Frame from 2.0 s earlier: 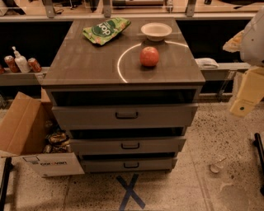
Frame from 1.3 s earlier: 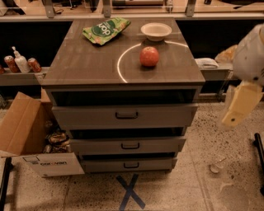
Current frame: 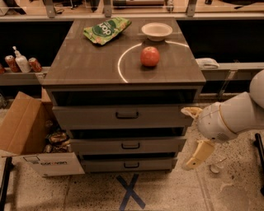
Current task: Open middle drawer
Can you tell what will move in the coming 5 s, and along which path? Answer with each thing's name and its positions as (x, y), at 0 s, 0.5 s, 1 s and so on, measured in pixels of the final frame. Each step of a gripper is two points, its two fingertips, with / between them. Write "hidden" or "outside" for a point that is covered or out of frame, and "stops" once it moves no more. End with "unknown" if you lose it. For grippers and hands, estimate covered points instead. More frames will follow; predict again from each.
robot gripper: (181, 110)/(185, 168) (177, 119)/(181, 175) (171, 130)/(177, 183) (168, 137)/(174, 186) (166, 137)/(172, 182) (164, 137)/(169, 177) (163, 138)/(169, 176) (163, 136)/(168, 174) (161, 133)/(166, 171) (158, 133)/(164, 167) (156, 138)/(160, 164)

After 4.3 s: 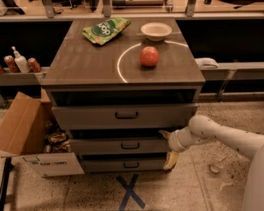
gray drawer with black handle: (128, 143) (128, 144) (128, 146) (128, 149) (128, 153) (128, 156) (128, 156) (128, 156) (128, 156) (128, 156) (128, 158)
robot gripper: (159, 131)/(165, 169) (157, 137)/(161, 165) (154, 142)/(157, 161) (153, 148)/(154, 160) (155, 155)/(156, 163) (156, 161)/(156, 165) (155, 151)/(160, 174) (155, 143)/(165, 186) (154, 151)/(164, 190) (154, 159)/(162, 190) (154, 164)/(160, 187)

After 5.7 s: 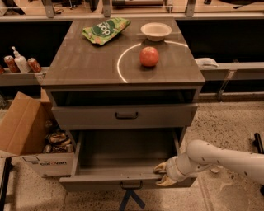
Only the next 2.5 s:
gray drawer with black handle: (128, 161) (128, 163) (128, 166) stops
robot gripper: (153, 171)/(156, 183) (154, 175)/(157, 188) (155, 178)/(158, 192) (155, 179)/(158, 193) (155, 179)/(161, 198) (155, 178)/(164, 204)

